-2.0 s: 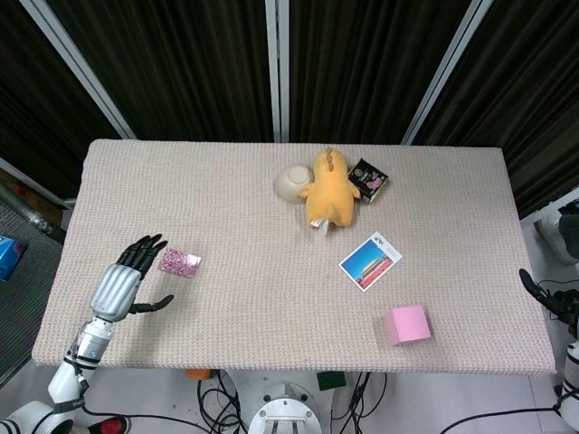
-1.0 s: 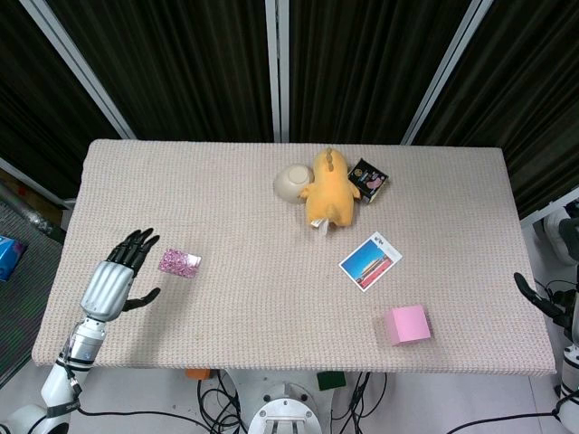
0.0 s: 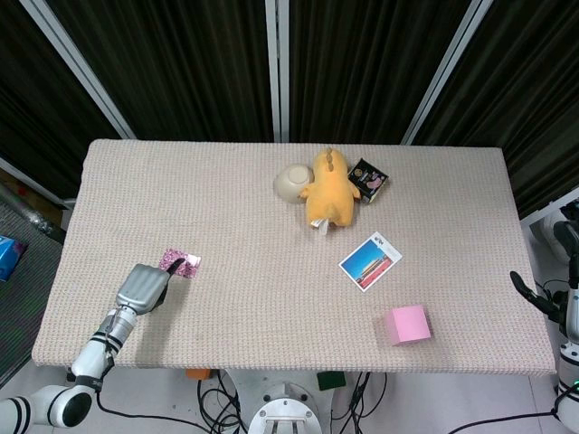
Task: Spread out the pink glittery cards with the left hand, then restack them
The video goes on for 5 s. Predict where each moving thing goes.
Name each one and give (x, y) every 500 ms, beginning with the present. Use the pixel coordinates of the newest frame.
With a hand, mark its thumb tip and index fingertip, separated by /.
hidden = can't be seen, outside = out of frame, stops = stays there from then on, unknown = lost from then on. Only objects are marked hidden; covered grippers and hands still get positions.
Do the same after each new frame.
pink glittery card: (180, 263) (177, 266) (171, 284) (164, 299) (160, 304) stops
pink glittery card: (180, 263) (180, 264) (178, 271) (175, 276) (175, 276) (177, 276) (183, 277) (191, 285) stops
left robot hand: (166, 287)/(183, 259) (163, 291)/(178, 264) (158, 309)/(174, 282) (151, 320)/(167, 294) (153, 314)/(167, 288) (162, 301)/(176, 274) (178, 300)/(191, 277) (193, 307)/(207, 288) (191, 306)/(207, 283) (160, 308)/(173, 282) (152, 311)/(165, 285)

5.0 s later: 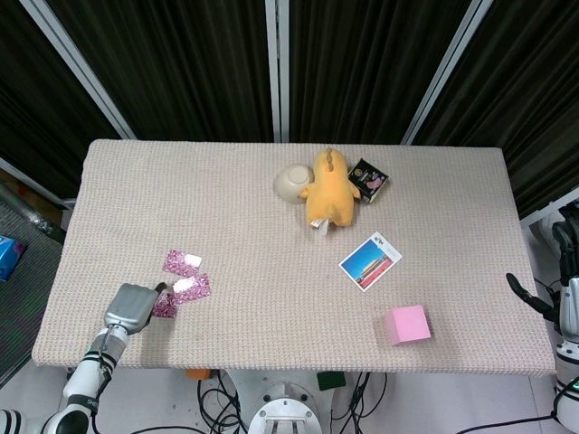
pink glittery card: (192, 288) (194, 288) (204, 290) (213, 293) stops
pink glittery card: (182, 264) (182, 264) (182, 264) (182, 264) (182, 264) (182, 264) (182, 264) (183, 266) (184, 265) (157, 286) (158, 306)
left robot hand: (152, 311)/(165, 285) (168, 309)/(181, 285) (180, 311)/(194, 287) (183, 301)/(197, 276) (172, 279)/(184, 245) (174, 278)/(192, 242) (176, 277)/(192, 245) (179, 275)/(192, 250) (179, 275)/(191, 250) (154, 298)/(160, 270) (152, 320)/(158, 292)
right robot hand: (508, 275)/(555, 224) (508, 274)/(555, 224) (509, 275)/(555, 224) (508, 274)/(554, 224) (505, 273)/(552, 223) (504, 271)/(549, 220) (506, 272)/(550, 221) (508, 273)/(553, 222) (508, 272)/(551, 222) (498, 273)/(537, 222) (502, 280)/(543, 229)

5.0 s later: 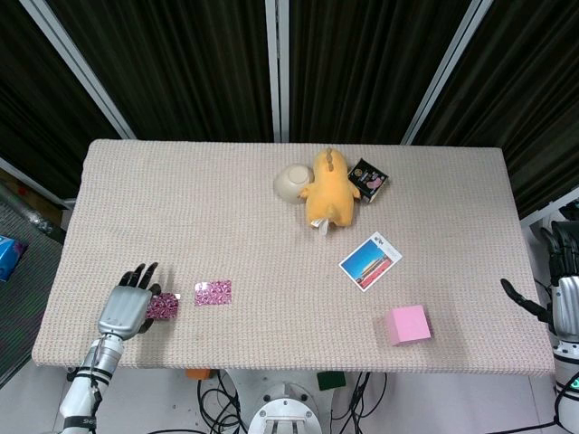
pink glittery card: (213, 293) (213, 293) (213, 293) (213, 293) (213, 293) (213, 293) (213, 293) (213, 293) (214, 295) (205, 298) (181, 302)
left robot hand: (152, 320)/(158, 292) (156, 316)/(163, 289) (156, 316)/(165, 288) (157, 316)/(169, 283) (177, 310)/(191, 275) (204, 310)/(218, 275) (205, 306)/(218, 275) (205, 306)/(216, 278) (205, 307)/(215, 281) (196, 310)/(206, 283) (172, 314)/(182, 287)
right robot hand: (502, 280)/(543, 229) (502, 280)/(541, 229) (501, 279)/(540, 227) (501, 279)/(540, 227) (501, 279)/(539, 227) (504, 279)/(542, 227) (503, 278)/(541, 226) (503, 278)/(540, 227) (502, 279)/(539, 227) (500, 278)/(534, 226) (496, 278)/(530, 226)

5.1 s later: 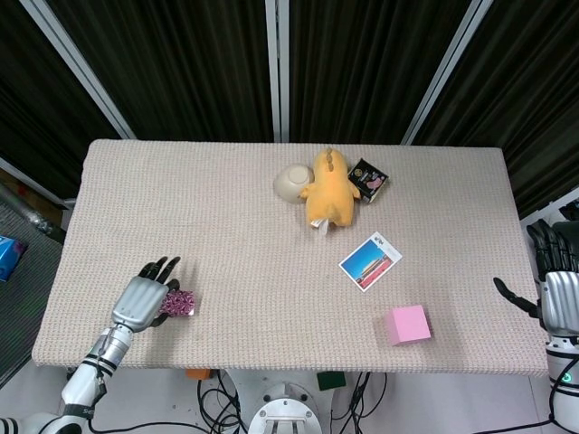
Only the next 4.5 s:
pink glittery card: (175, 303) (165, 304) stops
left robot hand: (166, 315)/(176, 288) (156, 317)/(165, 289) (153, 318)/(164, 288) (154, 321)/(169, 285) (157, 320)/(171, 284) (159, 318)/(170, 288) (158, 319)/(170, 287) (153, 318)/(168, 279) (119, 307)/(116, 264) (78, 293)/(50, 247)
right robot hand: (495, 278)/(529, 226) (494, 279)/(528, 226) (495, 279)/(528, 227) (494, 279)/(527, 226) (494, 279)/(526, 227) (494, 279)/(527, 227) (494, 279)/(527, 227) (495, 280)/(527, 227) (497, 289)/(526, 236) (499, 303)/(522, 248)

